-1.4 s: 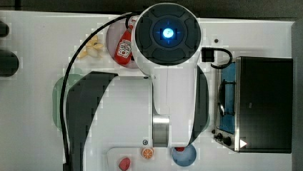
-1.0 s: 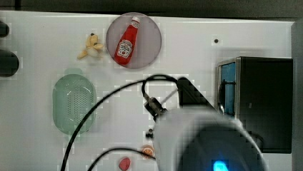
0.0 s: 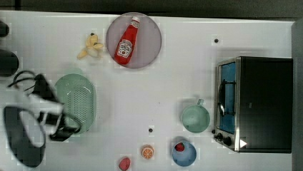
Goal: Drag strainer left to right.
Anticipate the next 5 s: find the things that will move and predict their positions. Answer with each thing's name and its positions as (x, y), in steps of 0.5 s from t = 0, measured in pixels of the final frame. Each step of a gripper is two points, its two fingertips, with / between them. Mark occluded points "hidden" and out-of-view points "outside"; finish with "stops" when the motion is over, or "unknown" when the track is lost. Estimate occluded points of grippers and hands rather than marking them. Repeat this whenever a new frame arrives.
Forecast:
green oval strainer: (74, 104) (74, 104) (74, 104) (75, 104) (75, 104) (79, 104) (90, 103) (109, 104) (128, 104) (145, 104) (156, 105)
gripper: (68, 127)/(55, 104) (43, 124)/(36, 101) (67, 114)/(65, 94) (84, 114)/(86, 95) (85, 109)/(86, 91) (90, 111)/(92, 92) (103, 113)/(105, 94) (118, 111)/(121, 92) (138, 111)/(140, 93) (160, 113)/(162, 94) (166, 112)/(168, 93)

